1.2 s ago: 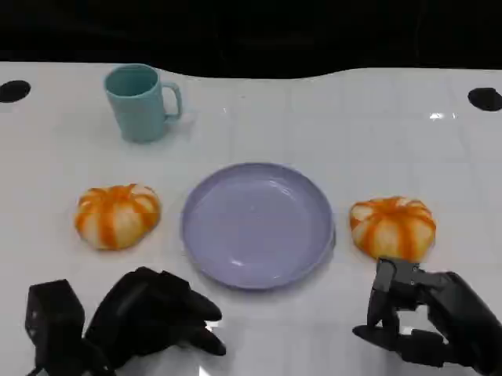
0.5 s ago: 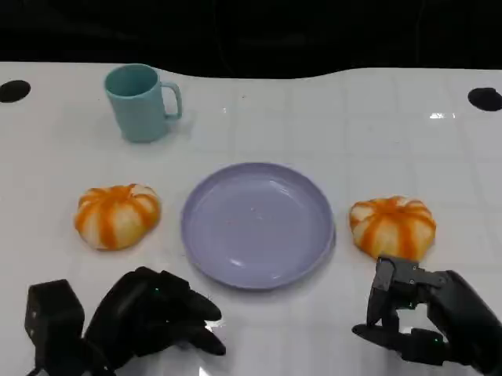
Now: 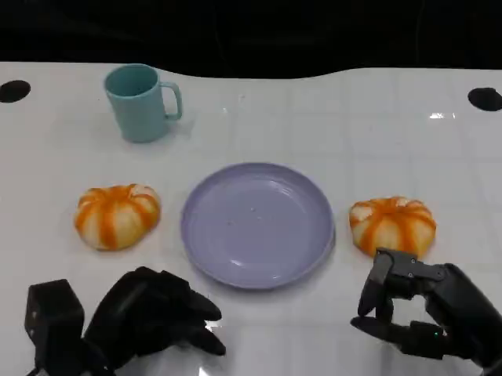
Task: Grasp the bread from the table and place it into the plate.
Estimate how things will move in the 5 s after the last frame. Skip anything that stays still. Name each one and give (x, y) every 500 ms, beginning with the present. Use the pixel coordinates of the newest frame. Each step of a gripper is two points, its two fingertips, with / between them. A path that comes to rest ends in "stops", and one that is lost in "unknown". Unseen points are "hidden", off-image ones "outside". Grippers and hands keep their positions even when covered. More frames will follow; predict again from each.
orange-striped bread roll: (392, 230) (392, 230) (392, 230) (392, 230) (392, 230) (392, 230) (392, 230) (391, 227) (387, 216) (381, 199) (333, 169)
right gripper: (351, 322)/(361, 314) (371, 307)/(361, 259) (390, 293)/(361, 204) (408, 278)/(373, 180) (397, 269)/(358, 178) (387, 272)/(351, 191) (397, 272)/(368, 200) (399, 261)/(376, 202) (393, 246)/(374, 199) (390, 233)/(374, 187) (345, 205)/(326, 158)

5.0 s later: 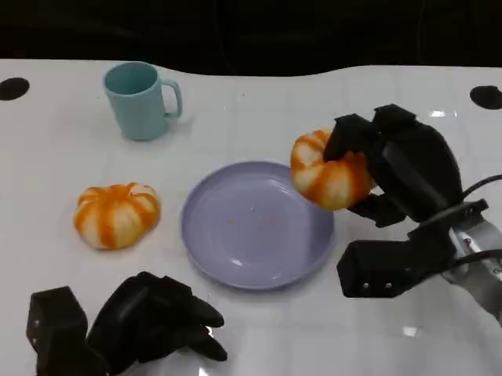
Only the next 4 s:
orange-striped bread roll: (333, 169) (278, 190) (271, 208) (264, 226) (260, 241) (261, 248) stops
left gripper: (227, 358)/(223, 323) (227, 358)/(223, 323) (227, 359)/(223, 324) (228, 360)/(224, 325) (229, 361)/(225, 326) (231, 363)/(228, 328) stops
right gripper: (345, 205)/(326, 158) (296, 225)/(269, 177) (286, 229)/(256, 172) (275, 233)/(243, 166) (275, 242)/(242, 168) (290, 260)/(256, 188) (315, 277)/(305, 242) (335, 302)/(336, 279) (353, 330)/(361, 311)

